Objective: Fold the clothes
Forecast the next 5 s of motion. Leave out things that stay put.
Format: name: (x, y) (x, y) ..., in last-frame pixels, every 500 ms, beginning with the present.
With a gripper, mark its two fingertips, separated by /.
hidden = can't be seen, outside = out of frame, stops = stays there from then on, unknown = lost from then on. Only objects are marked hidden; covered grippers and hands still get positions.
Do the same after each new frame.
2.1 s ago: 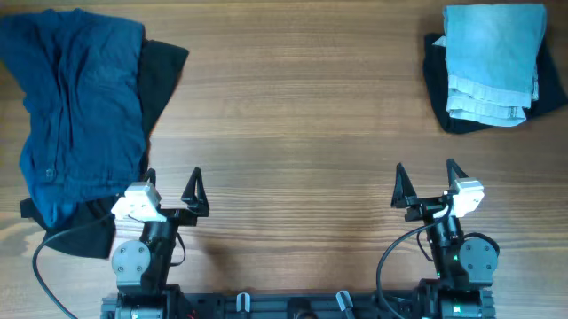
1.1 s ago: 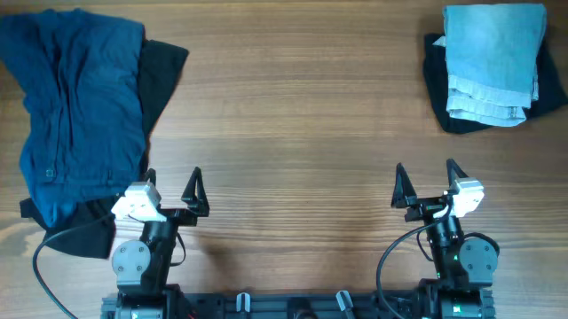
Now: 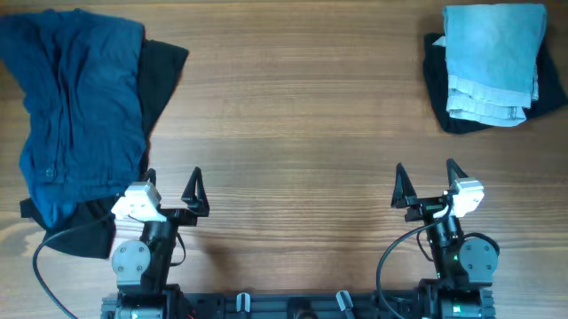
navy blue shorts: (92, 108) (92, 108) (92, 108) (92, 108) (92, 108) (92, 108) (153, 98) (213, 88) (259, 81) (252, 89) (247, 92)
robot's left gripper: (154, 170)/(196, 169) (154, 169)/(196, 169) (149, 152)/(193, 151) (165, 98)/(206, 91) (97, 125)/(138, 106) (39, 171)/(66, 138) (65, 158)/(65, 158) (79, 55)/(79, 55) outside (200, 72)/(234, 64) (216, 161)/(249, 161)
robot's right gripper: (400, 166)/(445, 160) (403, 163)/(448, 158) (406, 142)/(452, 135) (374, 84)/(408, 81) (353, 91)/(385, 86) (305, 112)/(335, 102) (303, 109)/(334, 98) (304, 106)/(333, 97) (359, 92)/(381, 96) (363, 92)/(386, 96) (365, 91)/(391, 95)

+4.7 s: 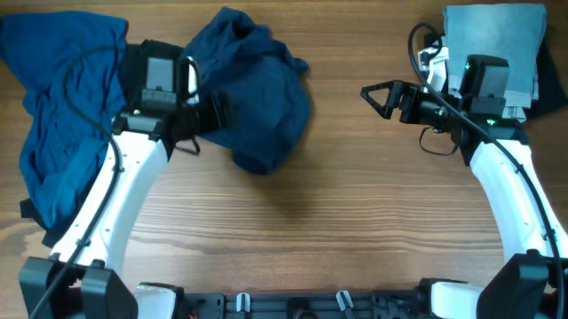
navy blue shorts: (248, 92) (247, 92) (246, 91) (249, 99) (259, 137) (255, 132) (255, 132) (271, 120) (287, 107) (308, 123) (332, 153)
robot's left gripper: (192, 116)/(233, 106) (238, 175)/(267, 182) (254, 153)/(281, 160) (275, 136)/(275, 136) (244, 58)/(244, 58) (246, 59)/(246, 59) (246, 59)/(246, 59) (230, 82)/(231, 82) (221, 86)/(221, 86) (186, 62)/(186, 62) (178, 96)/(179, 96)
robot's right gripper: (364, 92)/(388, 96) (365, 91)/(391, 95) (365, 91)/(391, 95) (366, 92)/(392, 96) (348, 101)/(374, 101) (336, 107)/(352, 109) (307, 119)/(309, 118) (376, 72)/(376, 72) (441, 68)/(441, 68) (515, 68)/(516, 68) (540, 114)/(540, 114)

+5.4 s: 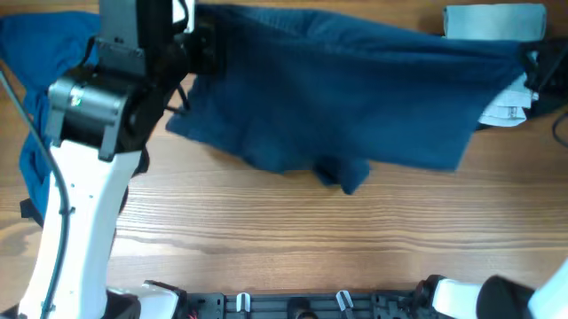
navy blue shorts: (337, 92) (324, 43) (234, 93) (230, 103) (234, 72) (225, 65) (224, 62) (225, 62) (253, 76) (299, 111) (317, 106)
robot's left gripper: (204, 22)/(204, 22) outside (175, 20)/(175, 20) outside outside outside outside outside outside (181, 50)/(181, 50) (195, 68)/(196, 68)
robot's right gripper: (518, 46)/(519, 46) outside outside outside (305, 58)/(314, 52) (246, 98)/(257, 102) (265, 77)/(280, 88) (262, 77)/(283, 91) (274, 103)/(274, 103) (386, 86)/(387, 86) (406, 66)/(406, 66)

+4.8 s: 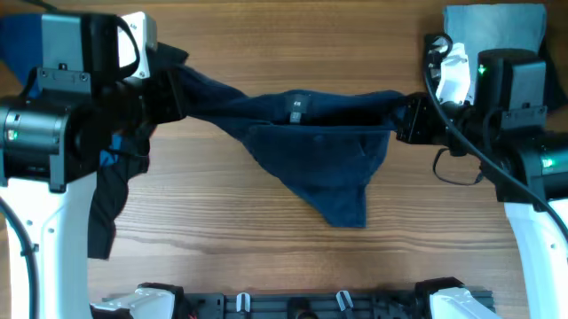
navy blue shorts: (302, 138) (324, 88) (291, 142) (299, 136) (293, 126) (286, 116) (261, 158) (269, 137) (280, 111) stops
robot's left gripper: (181, 88)/(181, 88) (163, 30)/(163, 30) (144, 95)/(148, 95) (155, 73)/(164, 70) (135, 49)/(136, 49) (125, 47)/(126, 47) (59, 117)/(59, 116) (113, 51)/(113, 51) (164, 19)/(170, 6) (165, 53)/(196, 21) (180, 113)/(217, 97)
robot's right gripper: (387, 108)/(387, 108) (430, 44)/(430, 44) (425, 96)/(425, 96) (431, 93)/(431, 93) (413, 74)/(413, 74) (409, 65)/(409, 65) (436, 115)/(437, 115) (397, 46)/(398, 46) (365, 11)/(366, 11) (353, 19)/(391, 30) (374, 103)/(410, 114)

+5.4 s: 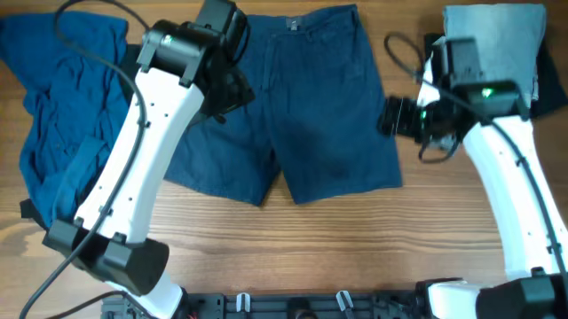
navy blue shorts: (281, 110) (281, 110) (281, 110) (268, 121) (263, 125) (264, 125) (271, 126) (306, 131) (341, 135) (355, 137) (355, 137)
robot's left gripper: (188, 121)/(235, 100) (196, 133)/(232, 106) (140, 123)/(169, 84) (123, 122)/(149, 81) (121, 118)/(146, 77) (121, 118)/(147, 77) (121, 118)/(147, 77) (124, 121)/(153, 83) (198, 139)/(219, 133) (220, 127)/(220, 127) (222, 129)/(225, 129)
robot's right gripper: (379, 127)/(419, 137) (384, 158)/(408, 167) (390, 174)/(397, 177) (354, 212)/(355, 212) (326, 189)/(355, 189) (365, 70)/(395, 72) (363, 72)/(364, 72) (435, 57)/(452, 64) (424, 53)/(465, 68) stops

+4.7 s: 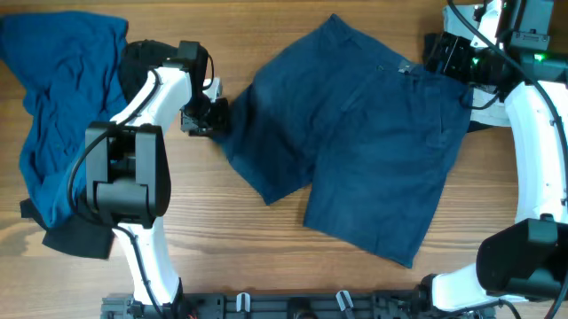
navy blue shorts: (355, 137) (355, 137) (349, 136) (350, 136) (350, 136) (347, 135) (323, 125) (299, 115) (289, 113) (288, 113) (281, 113)
robot's left gripper: (214, 134)/(230, 132) (223, 125)/(223, 125) (178, 75)/(187, 72) (216, 114)/(224, 114) (205, 96)/(205, 96) (194, 103)/(221, 101) (222, 115)/(222, 115) (161, 30)/(186, 28) (230, 129)/(272, 138) (257, 203)/(293, 214) (220, 186)/(253, 163)
robot's right gripper: (424, 53)/(465, 68) (424, 55)/(464, 70) (406, 58)/(447, 69) (405, 63)/(446, 73) (406, 62)/(447, 73) (406, 62)/(447, 73) (405, 64)/(446, 75) (405, 64)/(446, 75) (409, 75)/(452, 86) (413, 69)/(456, 79) (412, 69)/(455, 79)

